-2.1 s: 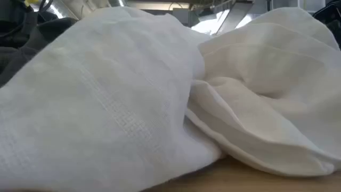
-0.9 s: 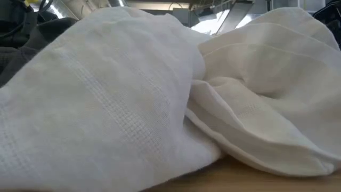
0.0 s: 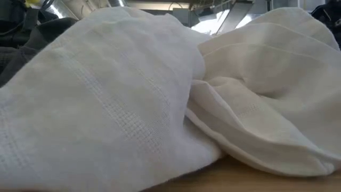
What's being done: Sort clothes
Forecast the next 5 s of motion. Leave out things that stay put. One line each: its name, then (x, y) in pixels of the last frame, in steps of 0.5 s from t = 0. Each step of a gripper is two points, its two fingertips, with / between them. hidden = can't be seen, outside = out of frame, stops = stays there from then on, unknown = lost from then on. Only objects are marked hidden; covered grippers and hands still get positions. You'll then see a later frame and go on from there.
large white cloth: (170, 99) (170, 99) (170, 99) (170, 99) (170, 99) (170, 99) (170, 99) (171, 98) (194, 88) (239, 70) (227, 64)
robot's left gripper: (91, 48)/(91, 48) (91, 36)/(91, 36) (91, 35)/(91, 35) (91, 33)/(91, 33) (91, 31)/(91, 31) stops
robot's right gripper: (276, 40)/(276, 41) (264, 15)/(264, 15) outside outside (191, 7)/(185, 30) (175, 33)/(171, 49) (158, 47)/(157, 53) (163, 37)/(163, 38) (187, 15)/(187, 15) (203, 1)/(203, 1) outside

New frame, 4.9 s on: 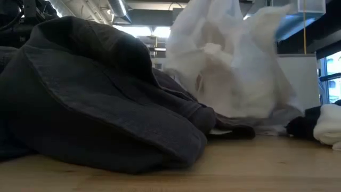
large white cloth: (229, 65) (223, 60) (230, 39) (248, 33) (257, 42) (249, 43) (240, 53) (240, 58) stops
robot's right gripper: outside outside outside outside outside (233, 21)/(233, 21) (237, 57)/(237, 57) (239, 76)/(240, 76) (238, 70)/(243, 68) (229, 40)/(235, 41) (241, 19)/(240, 28)

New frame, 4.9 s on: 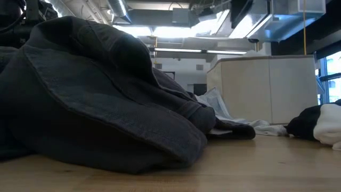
small white garment: (330, 127) (330, 127) (330, 127) (330, 127) (332, 131) (300, 102) (259, 64) (234, 42) hidden hidden hidden
black garment: (315, 122) (315, 122) (315, 122) (315, 122) (317, 122) (314, 123) (310, 123) stops
robot's right gripper: (233, 22)/(234, 29) (299, 40)/(277, 48) outside/(308, 85) outside/(314, 115) outside/(338, 134) (303, 96)/(298, 96) (237, 27)/(236, 27) (224, 1)/(224, 1) (237, 22)/(238, 21) (243, 67)/(244, 66) (252, 92)/(253, 91)

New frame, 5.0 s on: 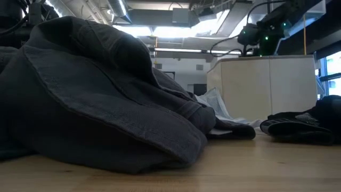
black garment: (308, 124) (308, 124) (308, 124) (308, 124) (308, 124) (308, 124) (310, 125) (312, 127) (307, 120) (299, 104) (286, 85)
robot's right gripper: (252, 92)/(253, 91) (253, 95)/(258, 94) (246, 58)/(253, 58) (244, 30)/(247, 38) (275, 53)/(271, 60) (315, 98)/(302, 101) (318, 121)/(304, 120) (324, 136)/(312, 133) (320, 135)/(319, 134) (310, 103)/(308, 103) (263, 45)/(262, 45)

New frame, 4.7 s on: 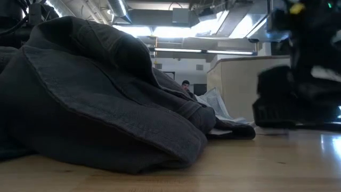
black garment: (296, 97) (279, 76) (262, 55) (251, 43) hidden hidden hidden hidden hidden hidden hidden
robot's right gripper: (292, 78)/(291, 78) (248, 31)/(248, 31) (244, 33)/(244, 33) (250, 43)/(251, 43) (248, 60)/(253, 58) (244, 55)/(253, 52) (208, 34)/(214, 37) (178, 51)/(182, 53) (172, 96)/(176, 92) (176, 124)/(179, 119) (178, 116)/(178, 116)

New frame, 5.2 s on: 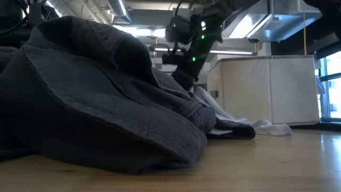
light gray shirt: (216, 110) (193, 93) (174, 69) (167, 52) (159, 45) (147, 55) (147, 65) (147, 67) (146, 68) stops
robot's left gripper: (92, 38)/(92, 38) (92, 39)/(92, 39) (92, 39)/(92, 39) (92, 39)/(92, 39) (92, 39)/(92, 38) (92, 39)/(92, 39) (92, 40)/(92, 40) (92, 44)/(92, 44) stops
robot's right gripper: (174, 100)/(174, 100) (171, 63)/(172, 62) (163, 28)/(163, 28) (162, 7)/(163, 7) outside (128, 24)/(128, 24) (112, 41)/(116, 43) (130, 13)/(138, 18) (165, 58)/(169, 60) (149, 81)/(155, 79) (144, 73)/(145, 73)

